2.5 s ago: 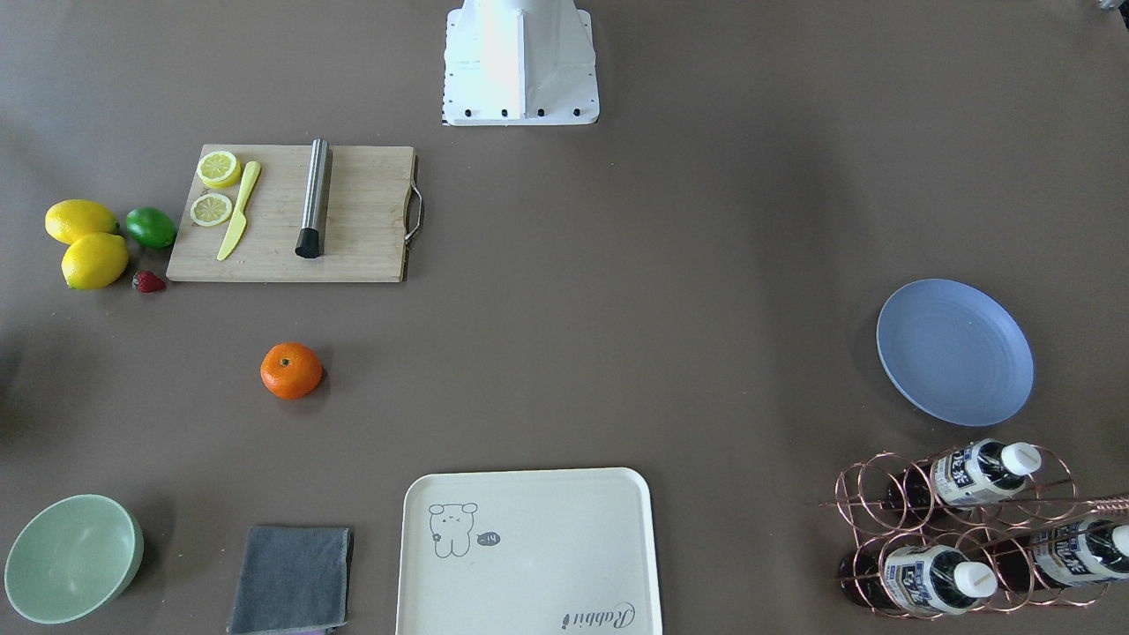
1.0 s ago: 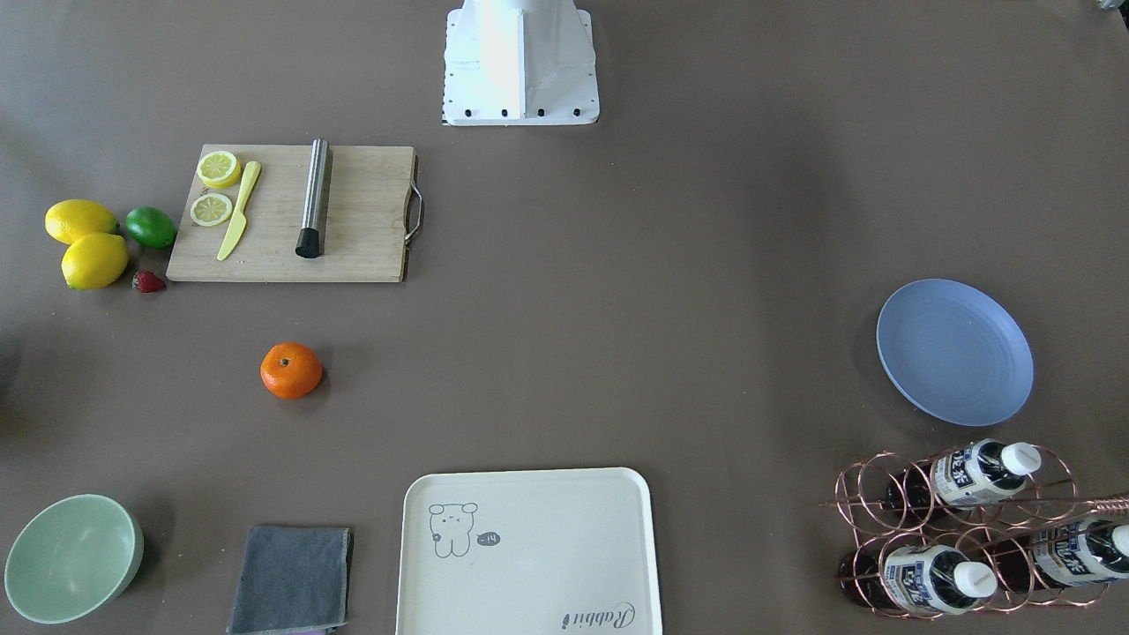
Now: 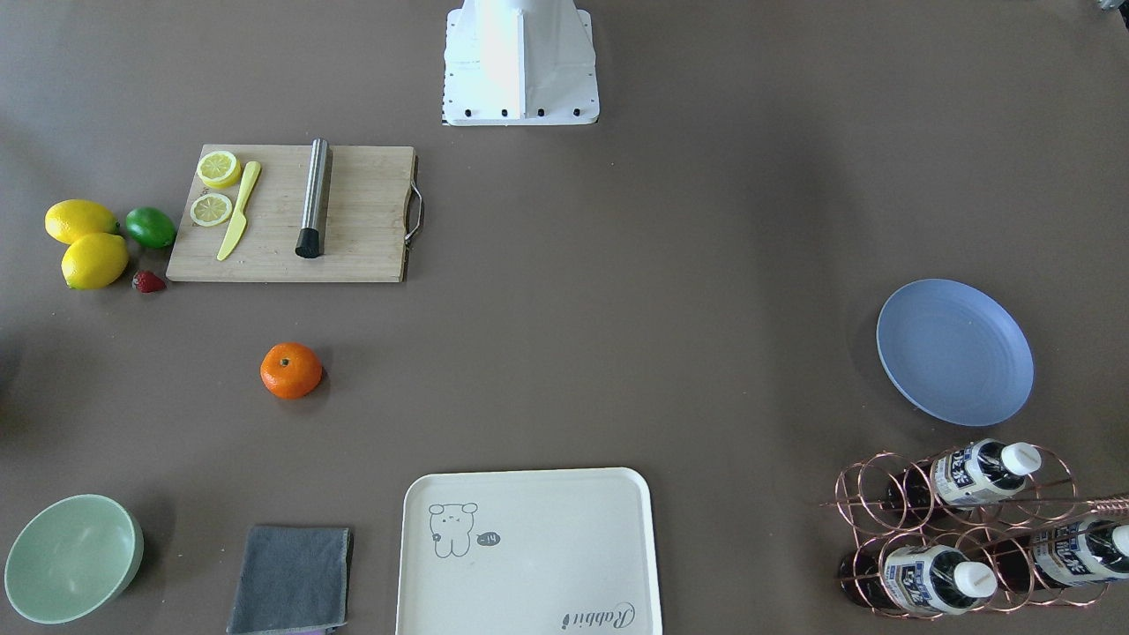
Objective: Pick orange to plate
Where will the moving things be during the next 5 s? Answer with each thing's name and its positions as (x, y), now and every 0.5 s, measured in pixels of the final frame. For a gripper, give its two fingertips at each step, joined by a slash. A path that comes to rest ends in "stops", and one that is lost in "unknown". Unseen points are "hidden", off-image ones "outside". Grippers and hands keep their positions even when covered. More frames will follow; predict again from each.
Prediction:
robot's left gripper: outside outside outside outside outside outside outside outside outside outside outside/(1114, 318)

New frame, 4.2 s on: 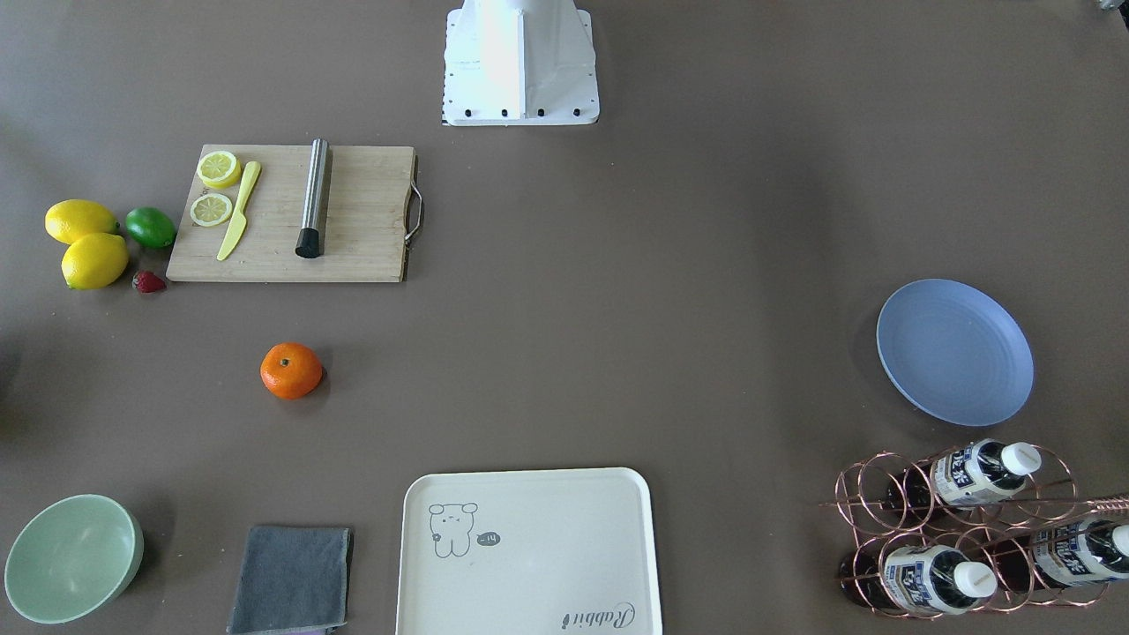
blue plate: (954, 351) (954, 351) (954, 351) (954, 351) (954, 351) (954, 351) (946, 342) (893, 325) (815, 325) (731, 319) (630, 298)
robot's left gripper: outside outside (1127, 348)/(1061, 329) (1064, 348)/(1008, 332) (1061, 344)/(1006, 330) (1037, 339)/(984, 325) (1007, 339)/(986, 334) (984, 339)/(981, 338) (950, 336)/(947, 336) (782, 319)/(780, 319) (629, 277)/(627, 277)
robot's right gripper: outside outside outside outside outside outside outside outside outside outside (43, 310)/outside

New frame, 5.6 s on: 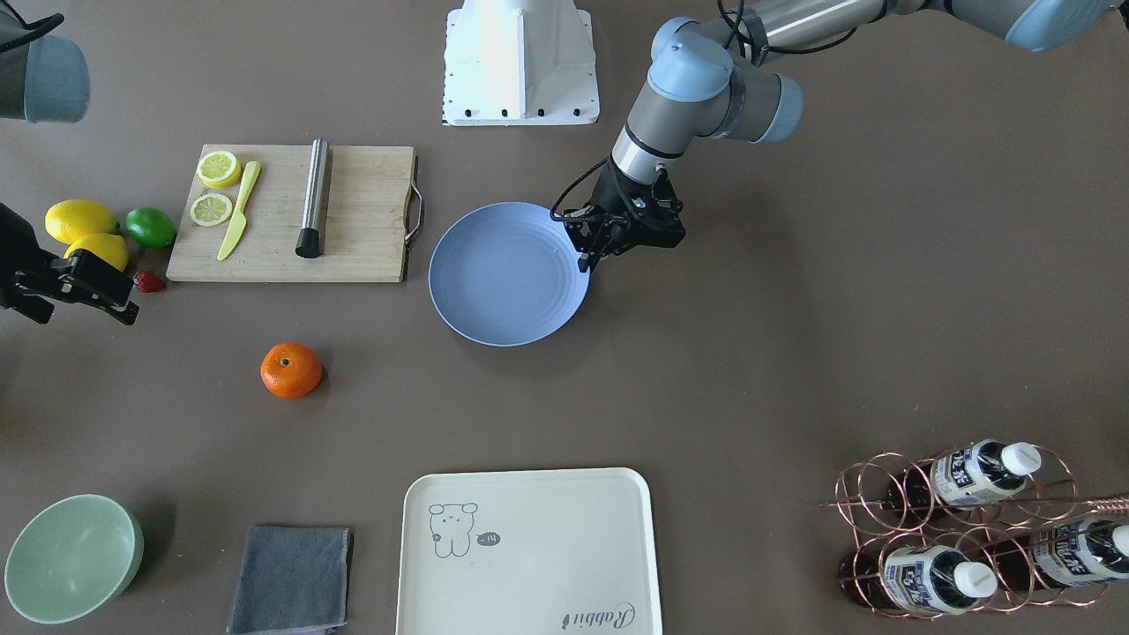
orange: (291, 370) (291, 370) (291, 370) (291, 370) (291, 370) (291, 370) (291, 370) (312, 367) (411, 315) (479, 281) (500, 276)
robot's left gripper: (580, 268)/(577, 267) (586, 279)/(582, 278) (618, 292)/(578, 291) (661, 312)/(601, 307) (695, 330)/(632, 325) (702, 335)/(638, 330) (708, 338)/(644, 334) (752, 359)/(683, 347) (856, 382)/(782, 367) (936, 380)/(860, 371) (961, 374)/(886, 367)
robot's right gripper: (135, 318)/(56, 317) (155, 314)/(77, 314) (204, 314)/(126, 316) (276, 343)/(202, 344) (316, 374)/(250, 374) (325, 369)/(260, 369) (320, 375)/(263, 374) (337, 371)/(284, 372) (440, 317)/(386, 315) (514, 276)/(463, 278) (527, 278)/(478, 279)

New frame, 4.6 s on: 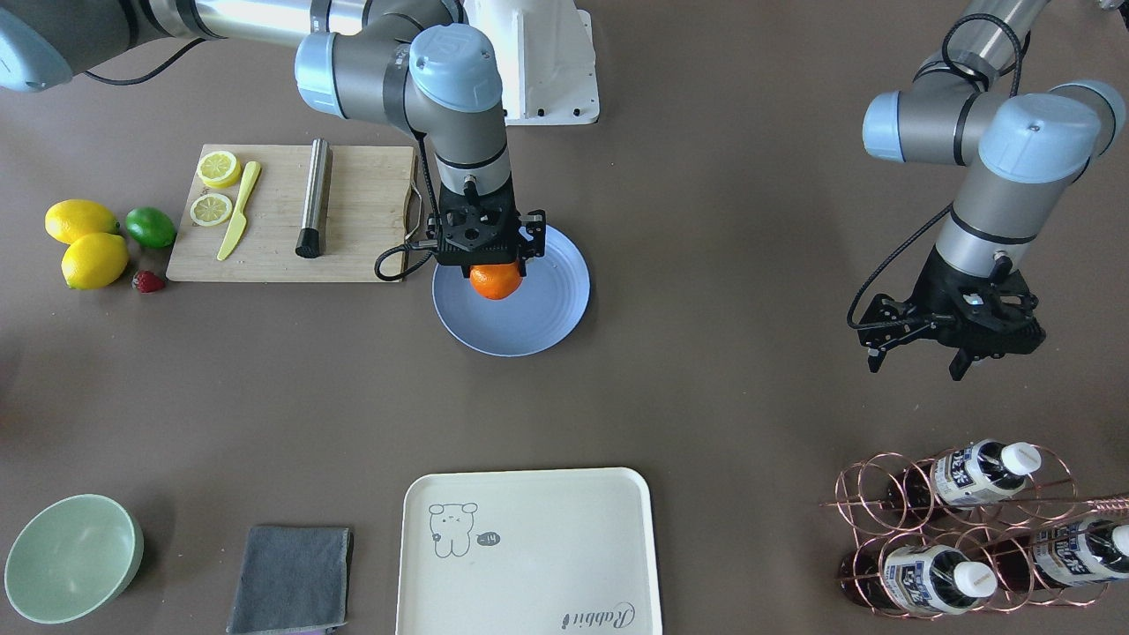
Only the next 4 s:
robot's left gripper: (947, 377)/(871, 368) (962, 374)/(887, 367) (964, 376)/(889, 370) (966, 375)/(891, 368) (1048, 365)/(969, 355) outside/(1105, 319) outside outside outside
robot's right gripper: (521, 275)/(471, 276) (529, 280)/(480, 281) (539, 288)/(491, 290) (540, 287)/(478, 288) (463, 257)/(388, 251) (182, 289)/(88, 295) outside outside outside

